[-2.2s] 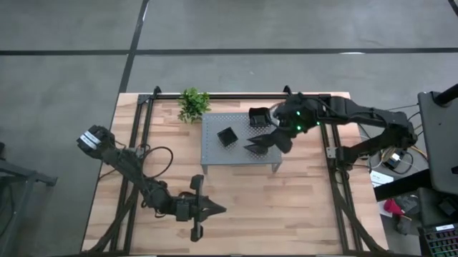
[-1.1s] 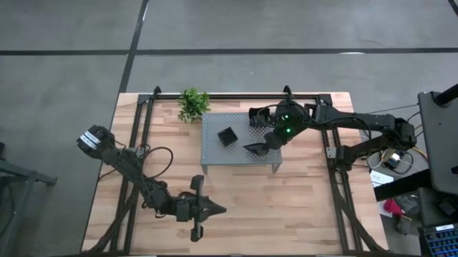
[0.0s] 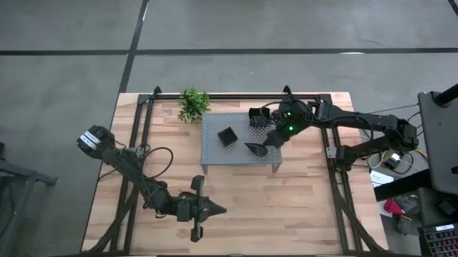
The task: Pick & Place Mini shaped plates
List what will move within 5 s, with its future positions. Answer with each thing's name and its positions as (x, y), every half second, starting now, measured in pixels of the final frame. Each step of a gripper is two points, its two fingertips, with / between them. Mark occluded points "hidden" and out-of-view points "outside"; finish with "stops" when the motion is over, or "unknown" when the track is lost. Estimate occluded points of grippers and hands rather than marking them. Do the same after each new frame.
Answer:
black teardrop plate: (188, 198) (188, 198) (188, 198) (188, 198) (188, 198) (188, 198) (201, 199) (214, 182) (218, 164) (220, 160) (223, 163)
robot's left gripper: (226, 211)/(226, 211) (227, 212)/(227, 212) (209, 204)/(209, 204) (192, 187)/(193, 194) (189, 188)/(190, 193) (189, 192)/(189, 196) (194, 198)/(194, 198) (216, 179)/(216, 179) (214, 158)/(214, 158) (215, 153)/(215, 153) (218, 157)/(218, 157)
robot's right gripper: (262, 145)/(265, 143) (267, 144)/(269, 142) (281, 145)/(280, 142) (275, 158)/(274, 155) (269, 167)/(267, 163) (269, 169)/(267, 166) (269, 171)/(268, 168) (268, 174)/(267, 170) (242, 182)/(242, 174) (225, 173)/(228, 158) (223, 169)/(226, 157)

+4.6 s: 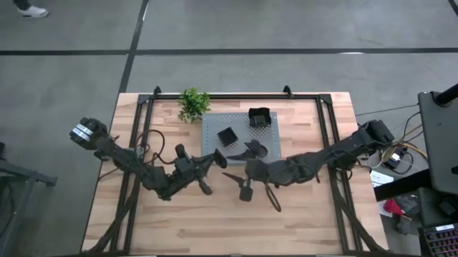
black teardrop plate: (220, 160) (223, 163) (232, 161) (241, 159) (250, 151) (257, 146) stops
robot's left gripper: (216, 154)/(216, 154) (218, 157)/(218, 157) (221, 163)/(221, 164) (221, 165)/(222, 169) (224, 176)/(224, 182) (224, 180)/(224, 187) stops
robot's right gripper: (223, 172)/(226, 158) (223, 169)/(226, 158) (224, 166)/(225, 161) (237, 160)/(237, 159) (261, 154)/(261, 154) (263, 147)/(263, 147) (262, 151)/(262, 150) (261, 150)/(263, 147) (262, 152)/(265, 148) (264, 151)/(266, 148) (267, 149)/(268, 148)

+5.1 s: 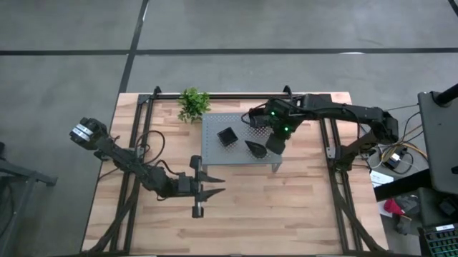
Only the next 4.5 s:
robot's left gripper: (225, 181)/(225, 188) (231, 180)/(231, 181) (215, 168)/(215, 168) (188, 161)/(188, 161) (181, 158)/(181, 158) (178, 153)/(178, 153) stops
robot's right gripper: (269, 147)/(270, 147) (267, 155)/(267, 155) (281, 172)/(281, 172) (285, 164)/(285, 164) (291, 163)/(291, 163) (292, 168)/(292, 168) stops

